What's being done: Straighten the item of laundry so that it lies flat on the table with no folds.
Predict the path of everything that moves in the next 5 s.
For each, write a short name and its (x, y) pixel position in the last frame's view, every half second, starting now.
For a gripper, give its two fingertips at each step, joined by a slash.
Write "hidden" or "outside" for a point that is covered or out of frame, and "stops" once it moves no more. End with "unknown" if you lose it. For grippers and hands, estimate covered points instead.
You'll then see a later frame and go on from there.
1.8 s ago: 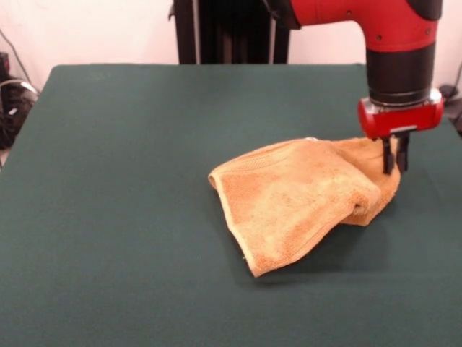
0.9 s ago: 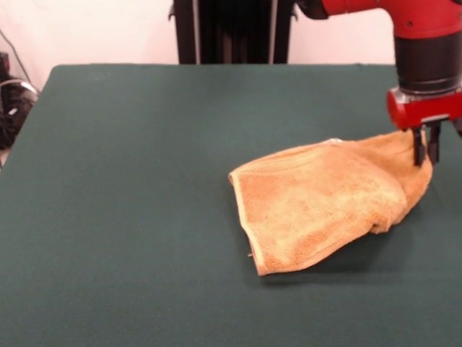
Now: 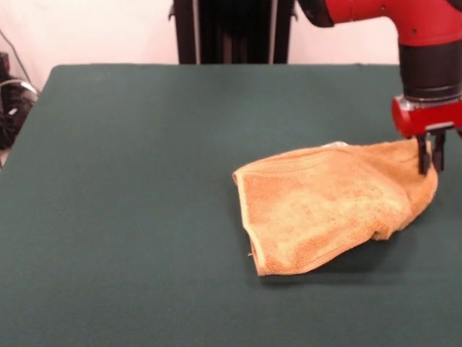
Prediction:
gripper: (443, 171)/(443, 171) (440, 175)/(431, 176) (455, 177)/(425, 181) outside/(436, 176) outside/(452, 147) outside/(445, 124) (445, 121)/(409, 126) (405, 126)/(370, 129) (376, 127)/(343, 129) (349, 132)/(317, 132) (316, 138)/(286, 136)

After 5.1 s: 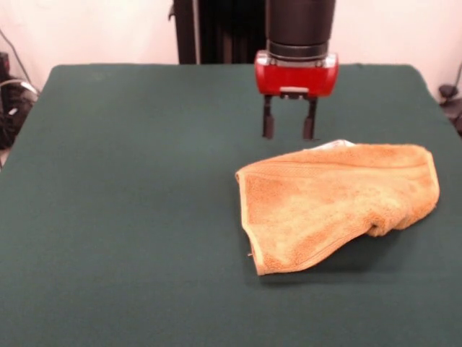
gripper: (312, 138)/(282, 136) (283, 134)/(254, 130) (268, 132)/(241, 125) (269, 130)/(243, 121) (279, 132)/(253, 123) (284, 144)/(258, 136) (279, 154)/(255, 145) (270, 166)/(247, 155) (264, 176)/(242, 165) (263, 183)/(243, 173) (256, 180)/(256, 180)

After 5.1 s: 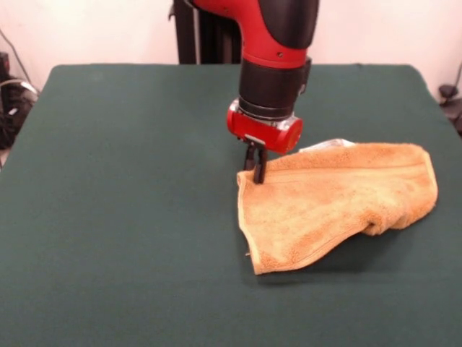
orange towel: (328, 199) (327, 199) (316, 193) (305, 184) (307, 183) (309, 182) (306, 177) (295, 167) (285, 157) (278, 153) (269, 147)
gripper: (256, 180)/(256, 180) (254, 179)/(254, 179) (235, 165)/(235, 165) (232, 154)/(232, 154) (235, 154)/(235, 154) (238, 151)/(238, 151) (239, 144)/(239, 144) (225, 130)/(225, 130) (214, 121)/(214, 121) (213, 120)/(213, 120) (199, 116)/(199, 116)

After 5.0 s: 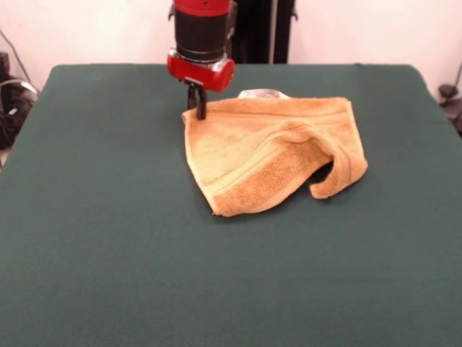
orange towel: (269, 147) (263, 144) (258, 140) (247, 135) (236, 130) (230, 131) (227, 129) (223, 127) stops
gripper: (201, 117)/(201, 117) (198, 110)/(198, 110) (193, 107)/(193, 107) (181, 105)/(181, 105) (170, 98)/(170, 98) (166, 93)/(166, 93) (162, 93)/(162, 93) (159, 95)/(159, 95) (161, 96)/(156, 94) (162, 96)/(144, 90) (163, 94)/(144, 88)

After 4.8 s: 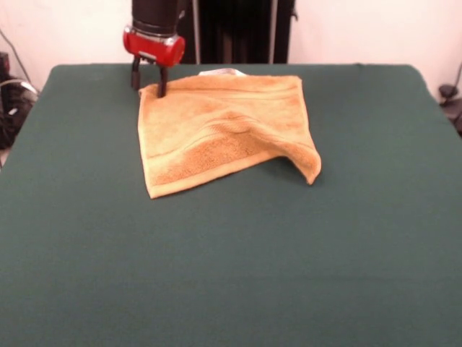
gripper: (162, 96)/(144, 90) (167, 84)/(148, 78) (168, 75)/(148, 68) (174, 88)/(153, 82) (174, 103)/(151, 98) (169, 121)/(146, 116) (160, 129)/(136, 123) (151, 138)/(126, 131) (164, 144)/(138, 137) (181, 147)/(154, 140) (187, 150)/(161, 143)

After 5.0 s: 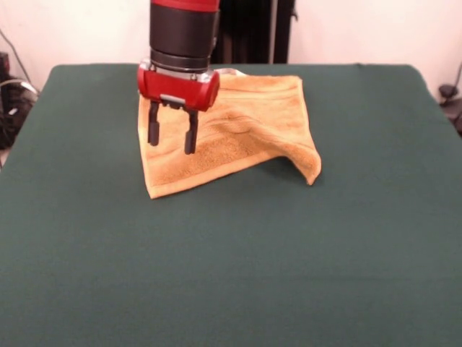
orange towel: (223, 127) (223, 127) (223, 127) (223, 127) (224, 127) (225, 127) (225, 127) (224, 129) (221, 132) (217, 137) (211, 145)
gripper: (187, 150)/(161, 143) (195, 159)/(170, 153) (204, 167)/(180, 162) (203, 169)/(179, 163) (200, 168)/(183, 164) (192, 167)/(192, 167) (191, 167)/(191, 167) (189, 170)/(189, 170) (184, 175)/(184, 175) (177, 181)/(177, 181) (164, 190)/(164, 190)

